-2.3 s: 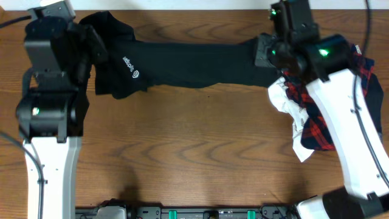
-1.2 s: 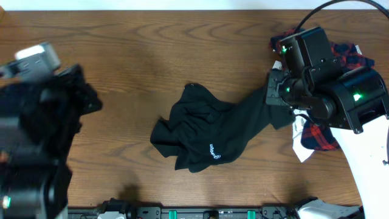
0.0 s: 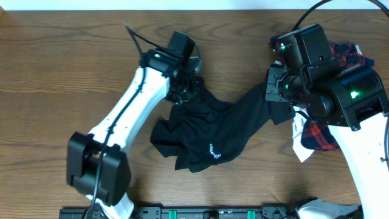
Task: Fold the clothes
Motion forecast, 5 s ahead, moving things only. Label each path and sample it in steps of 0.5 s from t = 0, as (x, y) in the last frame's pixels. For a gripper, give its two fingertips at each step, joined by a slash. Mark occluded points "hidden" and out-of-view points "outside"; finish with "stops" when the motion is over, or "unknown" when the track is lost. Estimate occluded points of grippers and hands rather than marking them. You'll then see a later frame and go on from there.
black t-shirt: (216, 127) (216, 127) (216, 127) (216, 127) (216, 127) (216, 127) (211, 109) (203, 97) (190, 93) (185, 95) (183, 96)
robot's left gripper: (193, 99)/(205, 99) (201, 103)/(216, 104) (206, 112)/(220, 113) (210, 109)/(224, 111) (212, 114)/(219, 114) (212, 112)/(213, 112) (186, 73)/(187, 73) (137, 54)/(138, 54) (104, 65)/(105, 65) (85, 59)/(86, 59) (79, 48)/(80, 48)
robot's right gripper: (273, 83)/(273, 83) (273, 83)/(273, 83) (273, 83)/(273, 83) (273, 83)/(273, 83) (273, 83)/(273, 83) (273, 83)/(273, 83) (274, 83)/(274, 83) (274, 79)/(274, 79) (271, 78)/(271, 78) (281, 91)/(281, 91) (280, 99)/(280, 99)

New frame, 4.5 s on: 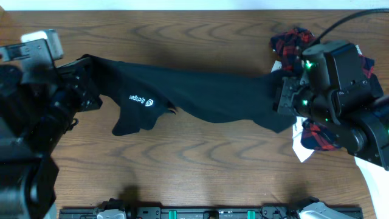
black t-shirt: (185, 95) (183, 96) (177, 102) (168, 111) (169, 112) (177, 105) (184, 98) (189, 94) (192, 95) (194, 95) (196, 95)
robot's left gripper: (85, 59)/(86, 59) (79, 48)/(80, 48) (72, 53)/(73, 53) (61, 66)/(62, 66) (57, 70)/(58, 70) (50, 77)/(51, 77) (85, 31)/(86, 31) (118, 21)/(119, 21) (146, 20)/(146, 20) (139, 29)/(166, 27) (123, 47)/(155, 45)
robot's right gripper: (281, 91)/(281, 91) (280, 99)/(280, 99) (279, 98)/(279, 98) (280, 103)/(280, 103) (284, 109)/(284, 109) (288, 113)/(288, 113) (279, 96)/(279, 96) (269, 92)/(269, 92) (257, 67)/(265, 70) (246, 66)/(273, 73) (246, 73)/(271, 73)

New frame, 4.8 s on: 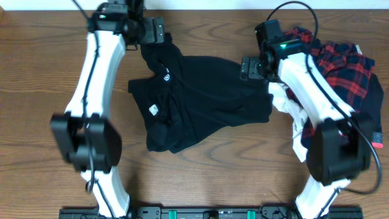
black t-shirt: (196, 95) (196, 95) (196, 95) (196, 95) (194, 93) (187, 83) (185, 81) stops
robot's left gripper: (132, 35)/(161, 33) (130, 54)/(150, 52) (151, 60)/(155, 59) (154, 51)/(158, 50) (155, 50)/(157, 50) (141, 34)/(142, 34) (136, 36)/(141, 35) (134, 64)/(137, 63) (148, 97)/(153, 97) (154, 105)/(159, 105) (163, 114)/(168, 114)
robot's right gripper: (245, 73)/(274, 76) (250, 75)/(262, 74) (251, 79)/(262, 79) (249, 84)/(259, 83) (246, 86)/(255, 86) (241, 89)/(251, 89) (245, 84)/(250, 84) (244, 98)/(246, 97) (242, 104)/(245, 104) (241, 98)/(243, 97) (242, 101)/(244, 100)

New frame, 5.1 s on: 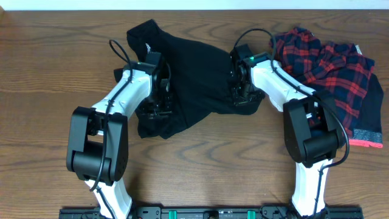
black t-shirt: (185, 81) (187, 84) (188, 86) (185, 86) (184, 87) stops
robot's left gripper: (162, 117)/(168, 117) (152, 113)/(158, 112) (138, 110)/(144, 109) (128, 112)/(134, 109) (119, 109)/(126, 106) (109, 104)/(116, 100) (108, 79)/(117, 75) (142, 94)/(151, 92) (144, 106)/(153, 104) stops
robot's right gripper: (243, 103)/(245, 103) (250, 114)/(250, 114) (268, 123)/(268, 123) (268, 122)/(268, 122) (268, 122)/(268, 122) (268, 122)/(268, 122) (268, 120)/(268, 120) (258, 112)/(267, 111) (255, 93)/(264, 92) (248, 103)/(259, 102) (248, 100)/(253, 99)

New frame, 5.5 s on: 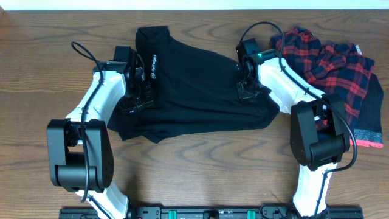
robot's right gripper: (249, 94)/(249, 94) (251, 51)/(251, 51) (245, 61)/(273, 59) (253, 81)/(253, 81) (255, 99)/(255, 99) (259, 137)/(259, 137) (251, 128)/(251, 128) (250, 75)/(251, 75) (263, 56)/(266, 56) (266, 68)/(270, 69) (278, 71)/(280, 72)

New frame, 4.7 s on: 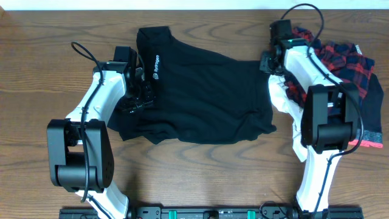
red and navy plaid shirt: (325, 84) (325, 84) (325, 85) (351, 94) (355, 96) stops
white garment: (293, 113) (293, 113) (294, 113) (318, 118) stops
dark garment with grey and pink band: (366, 112) (366, 112) (367, 113) (383, 133) stops
robot's right gripper: (270, 68)/(274, 69) (273, 65)/(276, 66) (286, 79)/(288, 80) (312, 84)/(315, 85) (271, 70)/(275, 71) (274, 68)/(277, 69) (271, 69)/(276, 70) (271, 60)/(276, 61) (270, 55)/(276, 56) (269, 65)/(274, 66) (273, 72)/(283, 75)

